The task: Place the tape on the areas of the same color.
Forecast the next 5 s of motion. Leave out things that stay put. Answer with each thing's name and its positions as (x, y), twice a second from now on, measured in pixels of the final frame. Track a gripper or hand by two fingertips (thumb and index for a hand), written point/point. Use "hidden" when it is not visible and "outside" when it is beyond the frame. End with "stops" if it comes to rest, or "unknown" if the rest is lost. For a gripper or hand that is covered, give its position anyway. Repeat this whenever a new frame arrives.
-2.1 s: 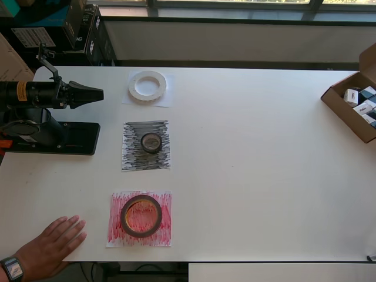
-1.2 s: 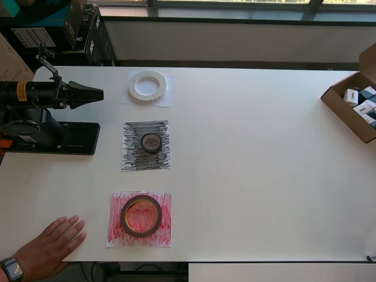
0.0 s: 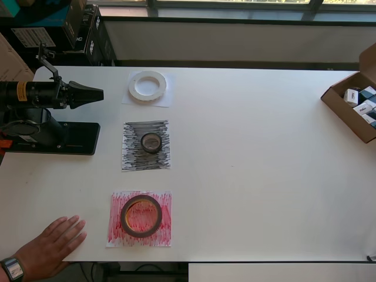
hand with wristwatch on the right: (69, 262)/(86, 234) (69, 262)/(86, 234) (69, 262)/(86, 234) (69, 262)/(86, 234) (69, 262)/(86, 234) (69, 262)/(86, 233) (69, 262)/(86, 233) (69, 262)/(86, 233) (66, 264)/(86, 234) (91, 229)/(101, 214) (141, 152)/(152, 147)

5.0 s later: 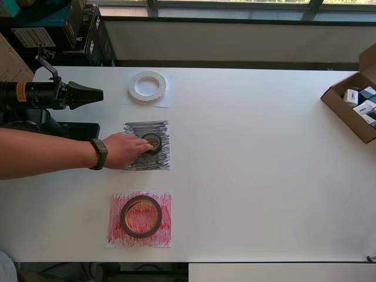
white tape roll: (147, 86) (147, 86) (147, 86) (147, 86) (147, 86) (185, 101) (196, 124) (206, 125) (208, 129) (224, 147) (257, 173)
small black tape roll: (151, 143) (130, 224) (174, 197) (197, 184) (220, 170) (220, 170) (220, 170) (232, 169) (254, 165) (266, 163) (285, 159)
red tape roll: (141, 216) (141, 216) (179, 192) (201, 182) (222, 171) (222, 171) (222, 171) (234, 169) (254, 165) (266, 162) (286, 159)
hand with wristwatch on the right: (141, 152)/(152, 147) (120, 230)/(128, 229) (164, 206)/(175, 203) (158, 161)/(167, 149) (151, 116)/(159, 95) (181, 123)/(193, 115) (193, 145)/(205, 133) (208, 179)/(226, 161) (210, 192)/(224, 171) (207, 169)/(207, 145) outside

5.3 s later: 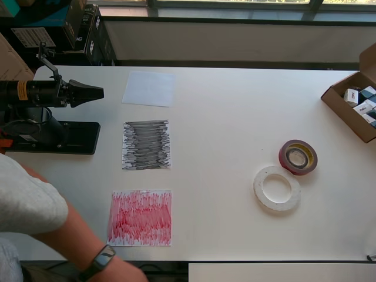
robot's right gripper: (102, 93)/(102, 93) (102, 94)/(102, 94) (100, 87)/(100, 87) (128, 57)/(128, 57) (196, 38)/(196, 38) (248, 60)/(248, 60) (239, 88)/(239, 89) (239, 119)/(239, 119) (260, 136)/(260, 137) (274, 158)/(274, 158) (272, 171)/(272, 171)

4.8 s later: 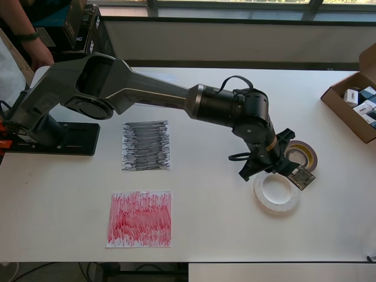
hand with wristwatch on the right: (34, 69)/(45, 72) (43, 68)/(57, 70) (46, 63)/(58, 67) (56, 54)/(63, 57) (76, 53)/(81, 57) (83, 42)/(89, 46) (101, 32)/(106, 37) (142, 25)/(146, 28) (185, 17)/(190, 20) (239, 28)/(243, 32) (272, 44)/(276, 48)
hand with bracelet on the left: outside outside outside outside outside outside outside outside (94, 49)/(88, 52) (141, 56)/(135, 58) (175, 42)/(171, 45)
robot's right gripper: (274, 168)/(274, 168) (269, 172)/(269, 172) (265, 174)/(265, 175) (266, 174)/(265, 175) (272, 171)/(266, 177) (270, 183)/(263, 190) (268, 191)/(261, 198) (270, 187)/(263, 193) (268, 187)/(261, 193) (266, 188)/(259, 194) (263, 188)/(256, 194)

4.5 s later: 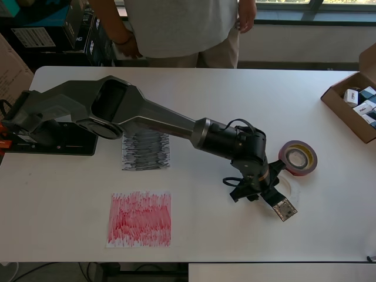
white tape roll: (277, 189) (276, 188) (276, 188) (276, 186) (276, 185) (273, 179) (266, 164) (262, 157) (261, 157) (261, 157) (257, 166)
hand with wristwatch on the right: (239, 28)/(243, 32) (272, 44)/(276, 48) (305, 59)/(309, 63) (312, 65)/(315, 69) (313, 66)/(313, 70) (317, 67)/(318, 70) (317, 67)/(317, 70) (316, 64)/(315, 68) (302, 77)/(304, 82) (271, 107)/(278, 114) (246, 139)/(258, 149)
hand with bracelet on the left: (141, 56)/(135, 58) (175, 42)/(171, 45) (209, 28)/(207, 31) (220, 26)/(218, 29) (223, 27)/(221, 31) (225, 29)/(222, 33) (225, 30)/(222, 34) (219, 35)/(216, 39) (204, 41)/(201, 46) (182, 46)/(182, 53) (169, 39)/(169, 45)
robot's right gripper: (266, 188)/(259, 194) (263, 188)/(256, 194) (260, 189)/(254, 194) (258, 190)/(255, 193) (258, 190)/(255, 193) (257, 186)/(254, 190) (255, 173)/(252, 177) (265, 145)/(265, 145) (275, 135)/(275, 135) (278, 156)/(275, 164) (273, 153)/(268, 161)

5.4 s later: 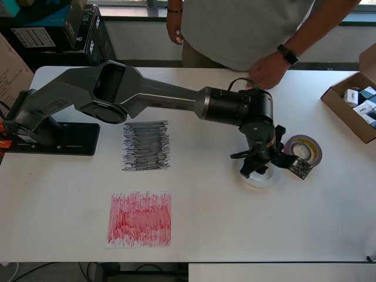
hand with wristwatch on the right: (247, 84)/(253, 89) (271, 75)/(269, 80) (277, 73)/(277, 79) (287, 71)/(287, 77) (291, 69)/(292, 76) (290, 71)/(291, 77) (290, 73)/(290, 79) (288, 78)/(288, 83) (286, 79)/(284, 85) stops
hand with bracelet on the left: (181, 39)/(181, 44) (190, 41)/(189, 47) (200, 38)/(198, 43) (208, 38)/(205, 44) (208, 39)/(206, 45) (208, 40)/(205, 46) (209, 40)/(206, 47) (208, 40)/(206, 46) stops
robot's right gripper: (269, 159)/(264, 168) (257, 158)/(251, 166) (261, 149)/(255, 158) (261, 144)/(256, 153) (273, 138)/(268, 148) (264, 149)/(258, 160) (232, 161)/(225, 168) (247, 156)/(239, 163) (257, 164)/(248, 171) (259, 171)/(250, 177) (255, 173)/(246, 178)

